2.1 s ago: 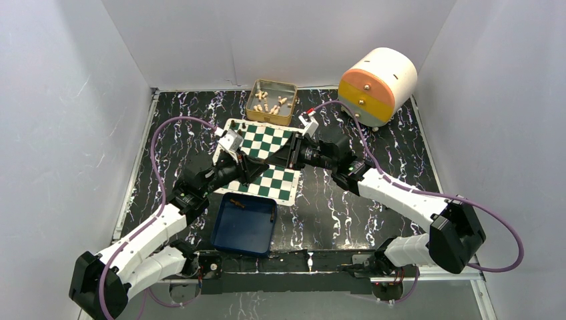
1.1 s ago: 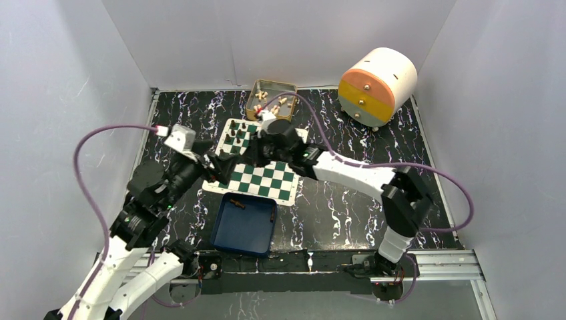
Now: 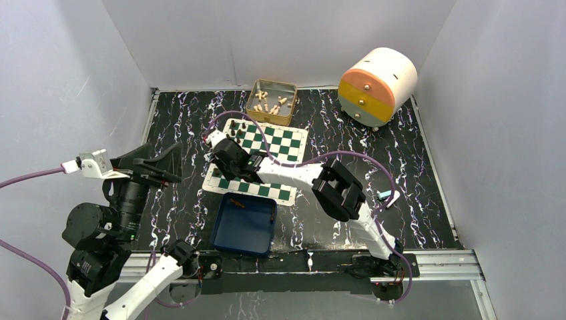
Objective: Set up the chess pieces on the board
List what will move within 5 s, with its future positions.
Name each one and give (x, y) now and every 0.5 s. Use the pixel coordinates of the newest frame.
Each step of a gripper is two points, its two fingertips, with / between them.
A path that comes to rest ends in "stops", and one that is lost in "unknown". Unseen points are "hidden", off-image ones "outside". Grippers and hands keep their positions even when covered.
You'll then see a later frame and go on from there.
left gripper: (180, 143)/(180, 180) (179, 145)/(180, 183) (179, 145)/(180, 183) (179, 145)/(180, 183) (180, 146)/(182, 183) (195, 147)/(192, 180) (189, 147)/(187, 182) (185, 148)/(183, 183) stops
right gripper: (215, 162)/(219, 166) (215, 162)/(219, 166) (216, 162)/(220, 166) (216, 162)/(220, 166) (215, 161)/(221, 167) (218, 164)/(225, 171) (228, 193)/(237, 198) (231, 200)/(239, 205) (232, 203)/(240, 207) stops

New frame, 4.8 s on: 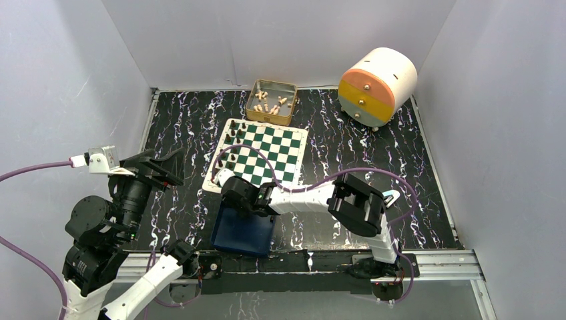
tall dark brown chess piece: hidden hidden hidden (251, 182) (253, 179) (255, 177) (258, 181) (266, 187) (271, 185) (276, 184) (273, 188)
left gripper: (183, 149)/(182, 183) (184, 149)/(183, 183) (193, 149)/(189, 181) (224, 155)/(217, 177) (249, 163)/(242, 173) (256, 168)/(251, 174) (255, 168)/(252, 174) (245, 165)/(241, 171) (231, 164)/(227, 173) (218, 164)/(215, 176) (219, 173)/(215, 182)
right gripper: (233, 204)/(241, 208) (234, 204)/(240, 208) (235, 202)/(239, 206) (250, 190)/(250, 194) (257, 181)/(255, 185) (258, 178)/(255, 182) (259, 180)/(257, 185) (265, 186)/(263, 190) (270, 184)/(269, 189) (275, 183)/(273, 188) (273, 187)/(271, 192)

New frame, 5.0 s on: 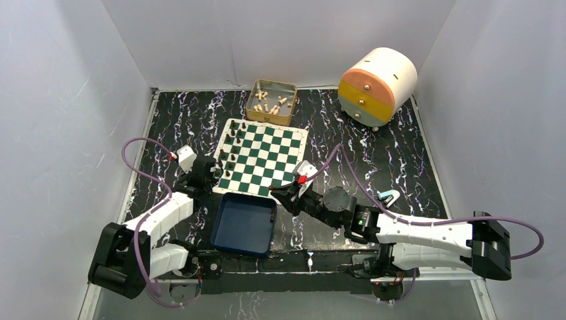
tall dark brown chess piece: (273, 188) (274, 188) (275, 188) (276, 187) (277, 187) (277, 187) (277, 187) (275, 190) (273, 184) (268, 191) (260, 194)
left gripper: (219, 173)/(215, 182) (222, 171)/(217, 182) (223, 171)/(218, 182) (224, 171)/(218, 183) (225, 171)/(218, 183) (225, 171)/(219, 184) (224, 171)/(219, 184) (222, 166)/(217, 177) (235, 164)/(226, 179) (248, 172)/(246, 192) (256, 184)/(256, 200)
right gripper: (272, 187)/(271, 192) (273, 187)/(271, 193) (274, 187)/(272, 192) (276, 185)/(273, 191) (277, 185)/(274, 190) (277, 185)/(274, 190) (277, 185)/(274, 190) (275, 190)/(273, 194) (273, 183)/(271, 188) (267, 190)/(268, 194) (260, 193)/(262, 198)

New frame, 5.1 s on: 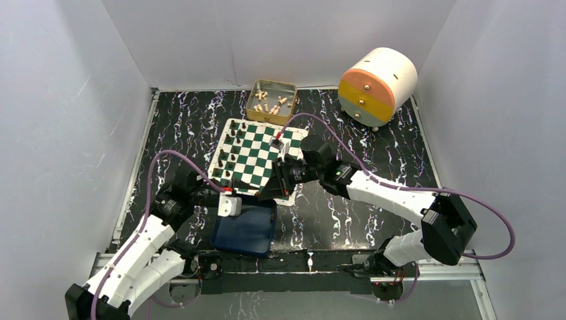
tall dark brown chess piece: (258, 194) (257, 196) (254, 180) (256, 166) (253, 160) (250, 155) hidden hidden hidden hidden hidden
left gripper: (258, 187)/(257, 202) (259, 190)/(258, 201) (258, 178)/(256, 185) (259, 165)/(258, 172) (240, 157)/(251, 173) (218, 150)/(240, 173) (183, 148)/(212, 165) (173, 149)/(203, 166) (171, 152)/(201, 168) (168, 154)/(198, 171) (165, 156)/(195, 168)
right gripper: (258, 194)/(260, 198) (257, 194)/(259, 199) (256, 179)/(257, 183) (258, 164)/(260, 168) (253, 158)/(255, 162) (246, 155)/(248, 159) (223, 166)/(227, 170) (219, 173)/(223, 176) stops

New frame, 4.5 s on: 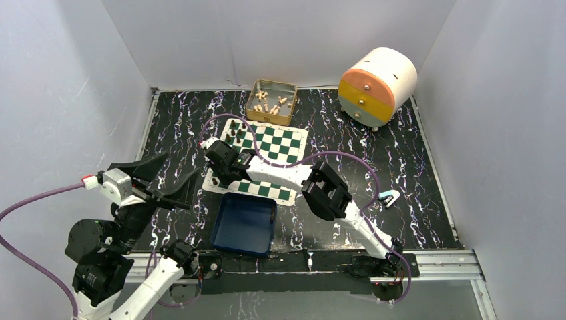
left gripper: (168, 154)/(198, 171) (165, 156)/(196, 168) (163, 158)/(193, 166) (193, 168)/(212, 174) (226, 178)/(232, 184) (252, 188)/(249, 194) (262, 199)/(257, 205) (269, 207)/(264, 213) (270, 209)/(266, 216) stops
right gripper: (216, 174)/(220, 178) (215, 174)/(221, 179) (214, 173)/(221, 179) (237, 177)/(244, 183) (263, 181)/(268, 187) (282, 186)/(286, 191) (279, 190)/(284, 195) (277, 195)/(281, 200) (277, 199)/(282, 203) stops

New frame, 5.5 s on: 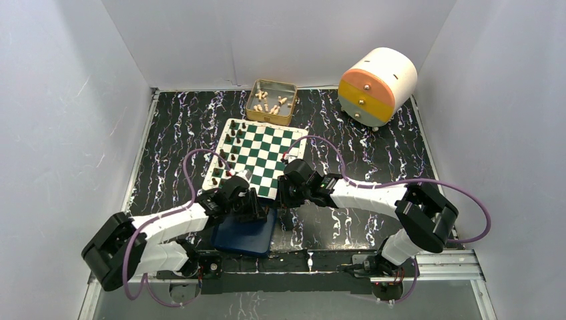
small dark brown chess piece: (268, 215) (266, 215) (265, 215) (263, 214) (263, 214) (262, 215) hidden (260, 209) (267, 187) (269, 179) (274, 184)
left gripper: (268, 211)/(264, 219) (268, 212)/(264, 219) (267, 212)/(262, 219) (264, 211)/(260, 218) (264, 211)/(261, 218) (264, 213)/(260, 218) (258, 214)/(253, 218) (263, 206)/(258, 211) (268, 184)/(264, 190) (270, 176)/(266, 182) (276, 180)/(268, 187)
right gripper: (277, 202)/(282, 207) (277, 202)/(282, 207) (276, 202)/(281, 207) (275, 201)/(280, 206) (272, 195)/(278, 201) (273, 193)/(279, 198) (273, 192)/(278, 198) (271, 187)/(276, 193) (269, 190)/(274, 196) (267, 188)/(273, 195) (272, 188)/(273, 194)

